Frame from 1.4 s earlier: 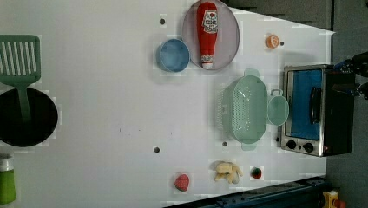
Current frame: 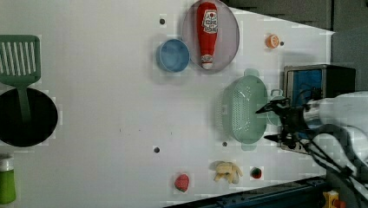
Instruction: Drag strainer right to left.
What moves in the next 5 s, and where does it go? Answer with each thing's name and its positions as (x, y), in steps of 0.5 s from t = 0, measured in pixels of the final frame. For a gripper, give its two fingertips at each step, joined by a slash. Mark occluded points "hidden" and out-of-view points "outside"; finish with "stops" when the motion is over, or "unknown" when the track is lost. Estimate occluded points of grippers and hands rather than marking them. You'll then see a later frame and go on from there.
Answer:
green oval strainer: (244, 109) (244, 109) (244, 109) (236, 109) (219, 106) (200, 103) (185, 109) (172, 108) (158, 107) (147, 109) (143, 111)
black robot gripper: (256, 113)/(264, 137) (233, 104)/(238, 127) (233, 101)/(234, 127) (225, 100)/(227, 127) (206, 96)/(208, 125) (184, 91)/(187, 121) (166, 100)/(173, 130) (150, 94)/(154, 125) (134, 92)/(136, 124) (129, 100)/(135, 131) (133, 110)/(144, 138)

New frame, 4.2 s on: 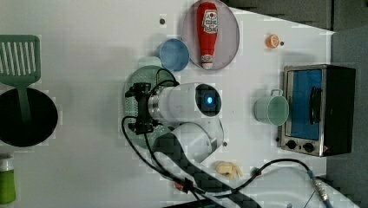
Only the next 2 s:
green oval strainer: (150, 107) (144, 110) stops
black robot gripper: (127, 94)/(129, 126) (132, 107)/(141, 136) outside outside outside

